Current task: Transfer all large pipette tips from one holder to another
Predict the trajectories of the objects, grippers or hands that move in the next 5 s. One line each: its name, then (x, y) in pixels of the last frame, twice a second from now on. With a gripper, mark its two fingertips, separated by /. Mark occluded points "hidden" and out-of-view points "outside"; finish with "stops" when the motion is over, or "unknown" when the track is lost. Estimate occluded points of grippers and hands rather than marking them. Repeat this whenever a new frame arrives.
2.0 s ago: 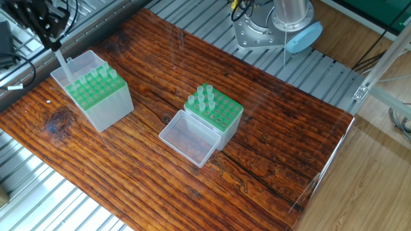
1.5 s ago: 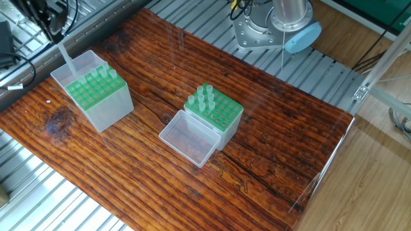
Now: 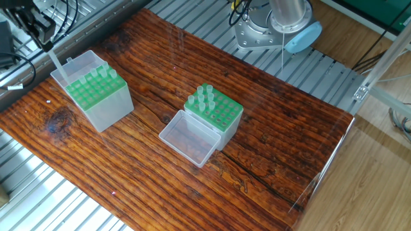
clear large pipette tip: (62, 71) (62, 75) (63, 76) (66, 77) (65, 77) (69, 85) (78, 99) stops
gripper: (49, 47)/(47, 46) (49, 53)/(47, 52) (51, 55)/(48, 54) (56, 57)/(50, 54) (55, 57)/(48, 54) (53, 57)/(43, 53) (53, 58)/(41, 53) (64, 67)/(54, 62) (103, 75)/(94, 70) (122, 75)/(113, 70) (123, 72)/(114, 67)

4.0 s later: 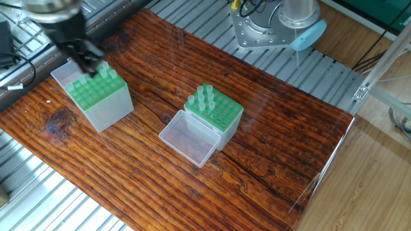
gripper: (96, 75)/(87, 70) (121, 75)/(112, 71) (122, 73)/(113, 68) (148, 69)/(138, 65) (178, 77)/(169, 73) (185, 79)/(176, 75) (184, 84)/(175, 79) (189, 93)/(181, 87) (193, 96)/(185, 89) (196, 93)/(187, 87) (197, 91)/(188, 84)

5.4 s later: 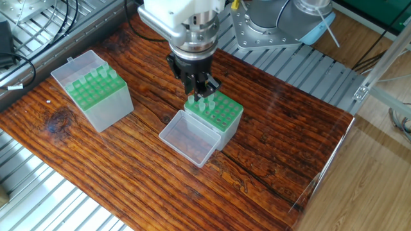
clear large pipette tip: (191, 114) (191, 114) (191, 114) (191, 114) (191, 114) (191, 114) (191, 114) (191, 113) (191, 112) (190, 107) (193, 88)
gripper: (200, 97)/(190, 90) (197, 100)/(188, 93) (193, 101)/(183, 95) (197, 102)/(187, 95) (196, 101)/(187, 95) (197, 102)/(188, 96) (197, 101)/(190, 97) (195, 100)/(191, 97) (193, 97)/(192, 97) (193, 89)/(192, 89) (196, 70)/(195, 70)

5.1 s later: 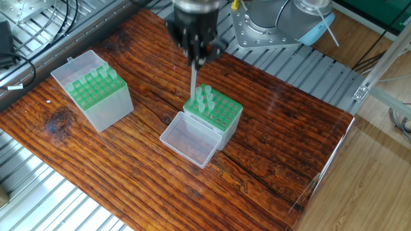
clear large pipette tip: (193, 85) (182, 70) (168, 53) (157, 39) (157, 40) (131, 40) (104, 42) (90, 46) (81, 50) (76, 58) (76, 64)
gripper: (197, 65)/(196, 65) (201, 38)/(200, 37) (177, 14)/(176, 14) (157, 13)/(156, 13) (157, 15)/(156, 14) (131, 13)/(131, 12) (96, 17)/(95, 17) (88, 20)/(87, 20) (78, 23)/(78, 23) (70, 31)/(69, 31) (72, 41)/(71, 40)

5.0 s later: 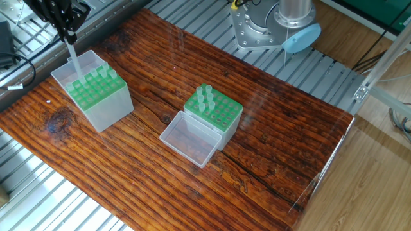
clear large pipette tip: (76, 64) (79, 64) (84, 61) (85, 61) (85, 60) (85, 61) (85, 63) (85, 65) (88, 72) (98, 94) (98, 94)
gripper: (72, 41)/(71, 41) (76, 41)/(75, 41) (79, 39)/(79, 38) (80, 38)/(79, 37) (80, 37)/(79, 37) (80, 39)/(80, 39) (80, 42)/(79, 41) (81, 44)/(77, 43) (84, 46)/(74, 43) (85, 47)/(72, 45) (87, 48)/(74, 46)

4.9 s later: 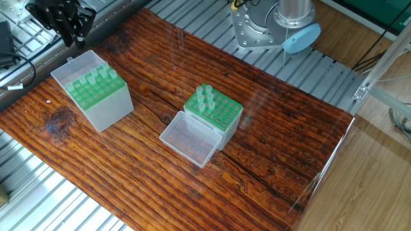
gripper: (84, 48)/(72, 45) (101, 50)/(88, 47) (133, 55)/(123, 53) (143, 46)/(130, 44) (161, 61)/(149, 59) (194, 89)/(183, 86) (204, 89)/(192, 86) (209, 99)/(197, 96) (208, 111)/(195, 106) stops

